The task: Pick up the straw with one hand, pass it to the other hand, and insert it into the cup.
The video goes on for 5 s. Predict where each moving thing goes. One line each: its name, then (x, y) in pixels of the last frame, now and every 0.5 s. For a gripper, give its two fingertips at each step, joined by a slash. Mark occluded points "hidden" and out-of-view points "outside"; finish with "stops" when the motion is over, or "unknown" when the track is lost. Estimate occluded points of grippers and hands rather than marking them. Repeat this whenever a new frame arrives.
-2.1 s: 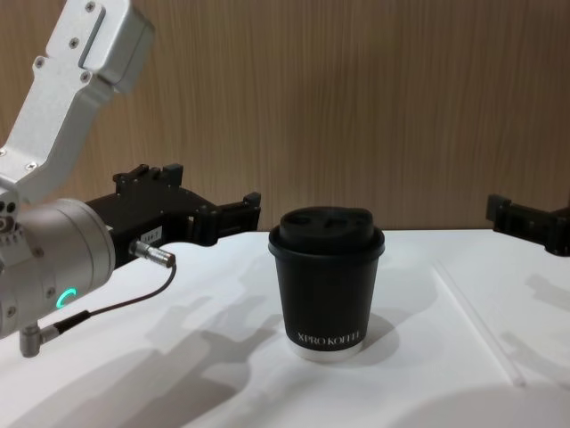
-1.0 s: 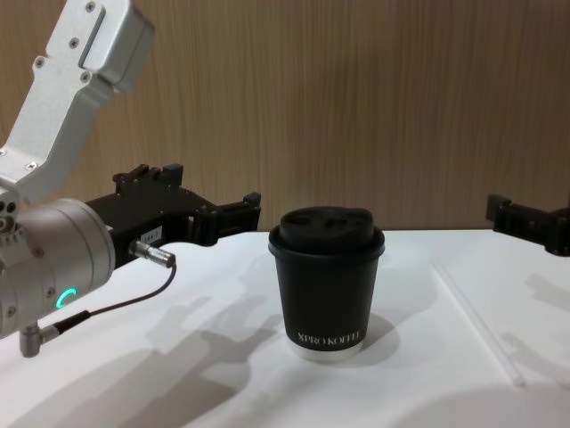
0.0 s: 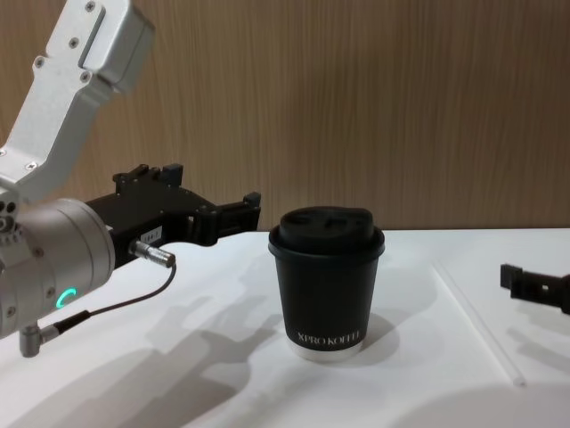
white straw: (476, 321) (476, 321) (476, 321) (476, 321) (476, 321) (471, 320) (463, 318) (454, 316) (458, 312) (473, 282) (502, 190)
right gripper: (507, 276)/(568, 262) (504, 299)/(568, 284) (498, 300)/(566, 284) (483, 318)/(551, 297) (473, 334)/(540, 310) (472, 341)/(527, 320) (478, 344)/(513, 330) (484, 346)/(498, 339) (498, 340)/(510, 334) (518, 307)/(529, 303) (546, 218)/(556, 215)

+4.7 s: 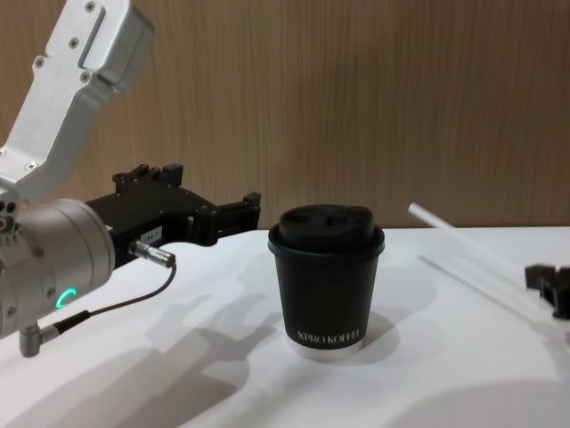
white straw: (486, 254) (513, 148) (522, 75) (526, 13) (506, 2) (465, 2) (424, 2) (398, 2) stops
left gripper: (175, 173)/(254, 208) (175, 173)/(254, 208) (175, 173)/(254, 208) (175, 173)/(254, 208) (174, 172)/(254, 207) (173, 170)/(253, 203) (172, 167)/(252, 199) (170, 145)/(252, 170) (174, 75)/(256, 79) outside outside
right gripper: (531, 278)/(541, 275) (557, 178)/(566, 175) (559, 105)/(568, 100) (555, 40)/(564, 34) (521, 15)/(531, 10) (475, 9)/(484, 6) (430, 3)/(438, 2) (401, 0)/(409, 0) stops

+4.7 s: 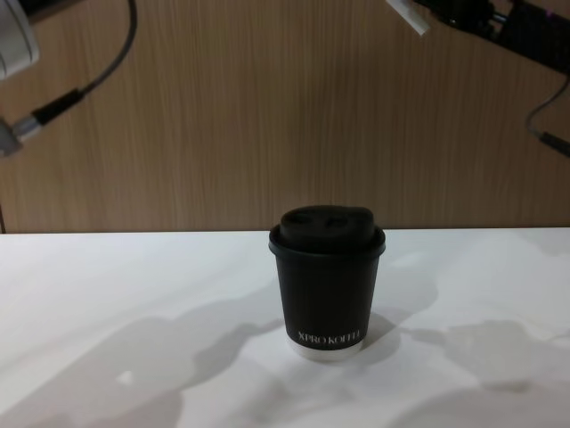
white straw: (395, 2) (395, 2) (395, 2) (395, 2) (395, 2) (395, 2) (395, 2) (395, 2) (395, 2) (372, 2) (335, 3)
right gripper: (397, 0)/(405, 0) (397, 0)/(405, 0) (397, 0)/(405, 0) (397, 0)/(405, 0) (397, 0)/(405, 0) (397, 0)/(405, 0) (397, 0)/(405, 0) (397, 0)/(405, 0) (397, 0)/(405, 0) (391, 0)/(409, 0) (381, 0)/(416, 0)

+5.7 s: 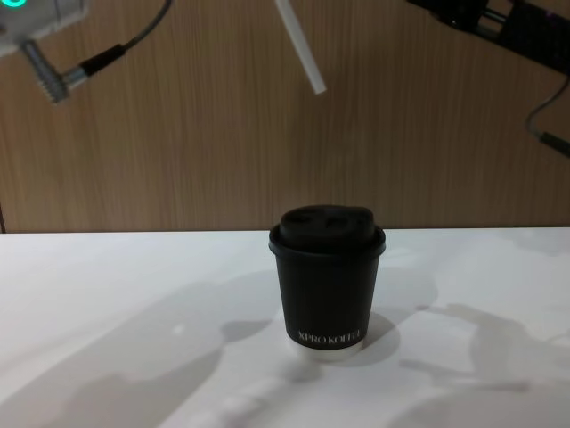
white straw: (283, 4) (256, 24) (255, 54) (255, 76) (262, 87) (270, 95) (277, 102) (285, 115) (287, 139) (286, 169) (285, 181)
left gripper: outside outside outside (255, 2)/(272, 2) (263, 13)/(279, 14) (271, 22)/(287, 24) (279, 32)/(295, 33) (286, 45)/(302, 46) (277, 65)/(309, 64) (258, 89)/(317, 85) (238, 107)/(312, 101)
right gripper: (367, 0)/(426, 0) (367, 0)/(426, 0) (367, 0)/(426, 0) (367, 0)/(426, 0) (367, 0)/(426, 0) (367, 0)/(426, 0) (367, 0)/(426, 0) (367, 0)/(426, 0) (364, 0)/(424, 0) (360, 0)/(421, 0) (353, 1)/(416, 5)

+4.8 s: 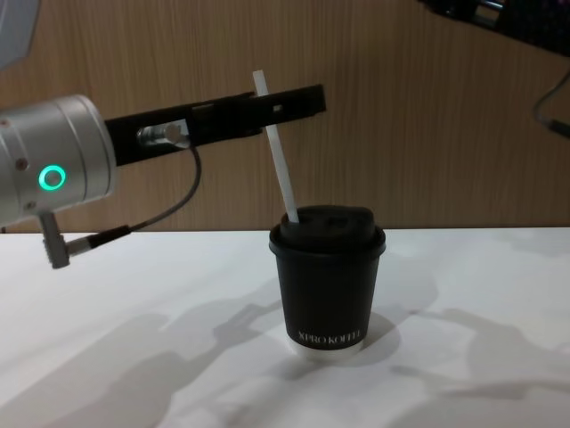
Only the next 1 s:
left gripper: (246, 103)/(319, 98) (226, 113)/(302, 105) (199, 104)/(285, 92)
right gripper: (354, 0)/(419, 0) (350, 2)/(411, 12) (354, 37)/(419, 46)

